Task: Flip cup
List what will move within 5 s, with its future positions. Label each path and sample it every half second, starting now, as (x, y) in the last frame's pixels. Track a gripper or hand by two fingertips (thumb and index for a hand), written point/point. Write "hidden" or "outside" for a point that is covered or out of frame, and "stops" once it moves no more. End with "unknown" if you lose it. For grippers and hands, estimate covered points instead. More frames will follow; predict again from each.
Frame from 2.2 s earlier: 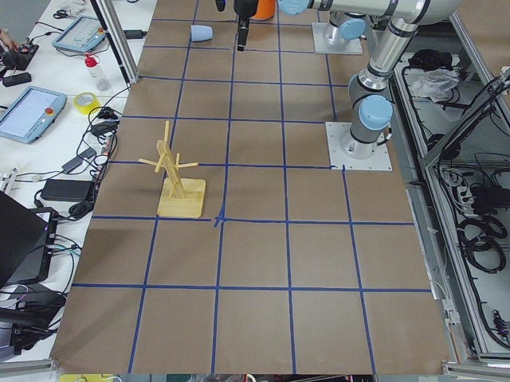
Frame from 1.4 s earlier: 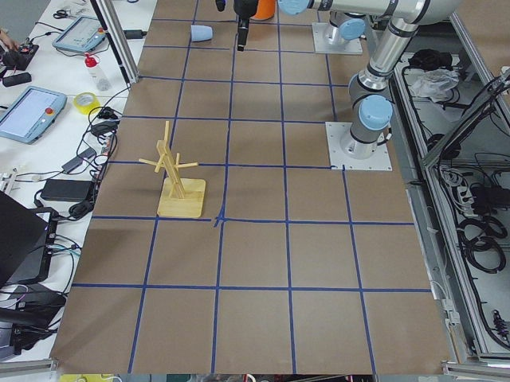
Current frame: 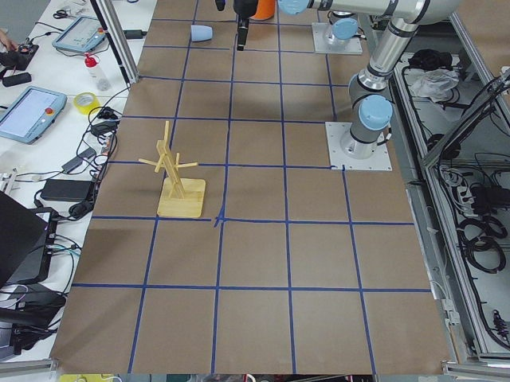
light blue cup: (202, 33) (202, 33) (202, 33) (202, 33) (202, 33) (202, 33) (200, 27) (198, 21) (200, 39) (202, 60) (205, 79)
human hand: (10, 49)/(18, 49) (10, 49)/(17, 49) (4, 37)/(9, 34) (3, 38)/(9, 36) (5, 43)/(10, 42) stops
robot's right gripper: outside (210, 20)/(211, 10) (205, 30)/(205, 19) (205, 37)/(204, 26) (208, 42)/(207, 31) (210, 43)/(208, 33) (209, 43)/(208, 36) (207, 33)/(206, 26) (208, 42)/(204, 34) (209, 61)/(199, 53) (213, 82)/(201, 77)

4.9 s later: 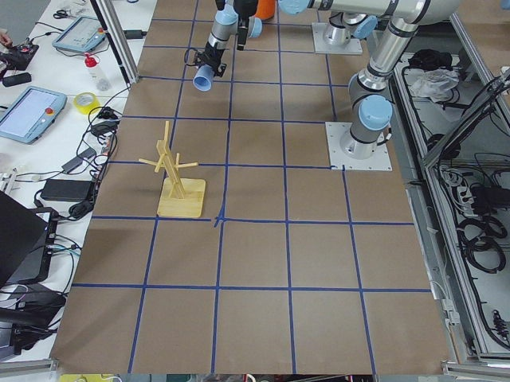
light blue cup: (204, 78) (210, 83) (217, 88) (221, 92) (221, 92) (220, 93) (220, 93) (220, 93) (220, 93) (220, 93) hidden
human hand: (6, 45)/(13, 45) (6, 45)/(12, 45) (6, 45)/(12, 45) (6, 45)/(12, 45) (6, 45)/(12, 45) (6, 45)/(12, 45) (6, 45)/(12, 45) (6, 45)/(12, 45) (8, 45)/(14, 44) (11, 45)/(21, 42) (13, 45)/(23, 42)
robot's left gripper: (240, 50)/(241, 33) (240, 50)/(241, 33) (240, 51)/(241, 33) (240, 51)/(241, 33) (240, 51)/(241, 34) (240, 51)/(241, 34) (242, 54)/(243, 36) (243, 59)/(243, 39) (237, 82)/(238, 62) (230, 98)/(232, 78) (222, 97)/(223, 78)
robot's right gripper: (212, 80)/(200, 74) (220, 89)/(208, 85) (225, 91)/(214, 88) (227, 93)/(215, 90) (229, 93)/(216, 90) (232, 90)/(215, 86) (231, 77)/(213, 71) (218, 50)/(206, 38) (214, 15)/(212, 2) (232, 1)/outside (239, 2)/outside

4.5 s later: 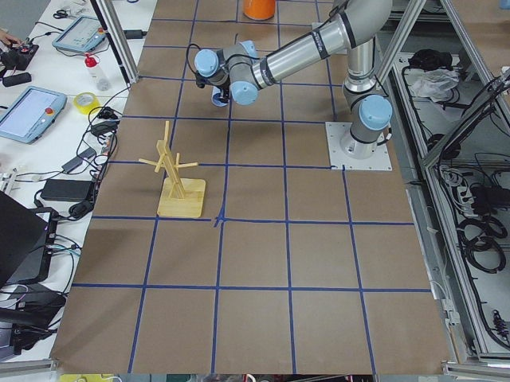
light blue cup: (220, 93) hidden hidden hidden hidden (191, 98) (190, 120) (193, 127) stops
human hand: (11, 45)/(22, 42) (13, 45)/(23, 42) (16, 45)/(25, 43) (18, 45)/(27, 43) (20, 42)/(28, 41) stops
robot's left gripper: (229, 98)/(231, 78) (222, 97)/(223, 78) (220, 96)/(220, 80) (217, 86)/(218, 84) (200, 75)/(200, 73) (192, 88)/(192, 87) (192, 115)/(192, 114) (195, 121)/(196, 120) (195, 117)/(199, 109) (210, 84)/(216, 68) (232, 60)/(237, 44)

